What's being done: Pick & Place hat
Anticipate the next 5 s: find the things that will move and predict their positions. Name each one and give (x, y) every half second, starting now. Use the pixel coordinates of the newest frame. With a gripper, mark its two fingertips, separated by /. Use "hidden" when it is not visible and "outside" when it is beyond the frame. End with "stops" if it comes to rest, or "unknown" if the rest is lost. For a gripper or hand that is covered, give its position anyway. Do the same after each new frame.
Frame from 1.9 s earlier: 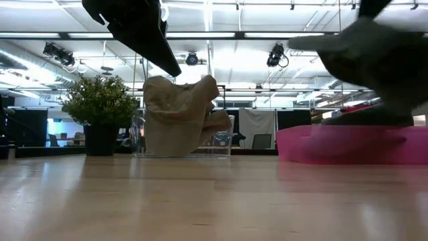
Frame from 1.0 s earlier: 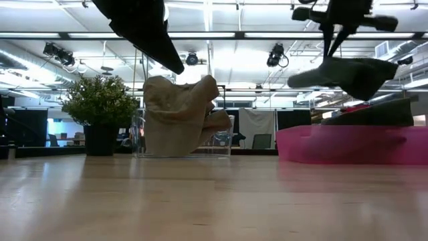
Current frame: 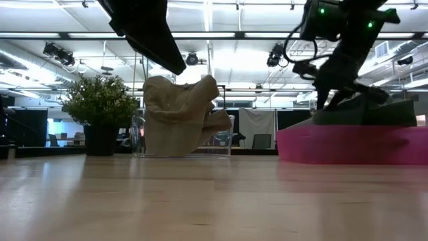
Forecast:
dark green cap: (341, 116) (338, 115) (341, 117) (345, 119) (346, 118) (348, 116) (349, 115) (341, 111) (332, 107) (340, 90) (336, 112)
dark green cap: (373, 125) (373, 125) (377, 125) (383, 125) (384, 125) (386, 125) (388, 125) (376, 120) (364, 115) (358, 100) (362, 119)
pink plastic bin: (359, 145) (359, 145) (361, 145) (362, 145) (363, 145) (363, 145) (364, 145) (353, 144) (343, 144) stops
robot's right gripper: (322, 117)/(318, 115) (298, 89)/(297, 87) (317, 126)/(317, 126) (316, 126)/(316, 126) (311, 89)/(312, 89) (316, 94)/(322, 96) (326, 116)/(339, 116) (306, 120)/(315, 123) (313, 108)/(314, 108) (322, 89)/(322, 89) (318, 111)/(318, 111)

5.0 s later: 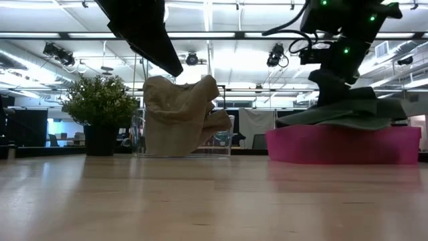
dark green cap: (336, 112) (338, 108) (334, 106) (342, 117) (334, 109) (334, 109) (333, 110) (324, 111) stops
dark green cap: (362, 119) (364, 119) (362, 119) (371, 124) (366, 122) (366, 122) (364, 122) (349, 121) (345, 121) stops
pink plastic bin: (343, 145) (343, 145) (343, 145) (343, 145) (343, 145) (343, 145) (343, 145) (334, 145) stops
robot's left gripper: (179, 75)/(181, 72) (179, 75)/(181, 72) (179, 75)/(181, 72) (180, 75)/(182, 73) (181, 76)/(183, 73) (180, 74)/(183, 70) (180, 74)/(183, 70) (182, 75)/(185, 72) (143, 15)/(145, 8) (106, 39)/(106, 32) (125, 25)/(122, 17)
robot's right gripper: (318, 111)/(318, 111) (317, 112)/(321, 110) (310, 88)/(312, 89) (325, 135)/(325, 134) (302, 77)/(302, 77) (329, 60)/(329, 60) (382, 137)/(382, 137) (338, 122)/(338, 122) (309, 33)/(309, 33) (331, 38)/(331, 38) (357, 13)/(357, 14)

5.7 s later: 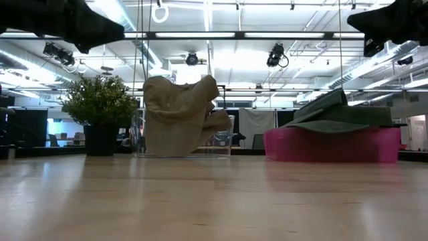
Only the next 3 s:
robot's left gripper: (125, 37)/(124, 31) (118, 39)/(117, 32) (118, 37)/(115, 30) (118, 48)/(115, 43) (114, 61)/(111, 57) (113, 75)/(108, 71) (112, 79)/(108, 74)
robot's right gripper: (349, 20)/(349, 21) (345, 37)/(344, 37) (344, 42)/(344, 42) (344, 41)/(344, 42) (346, 47)/(345, 47) stops

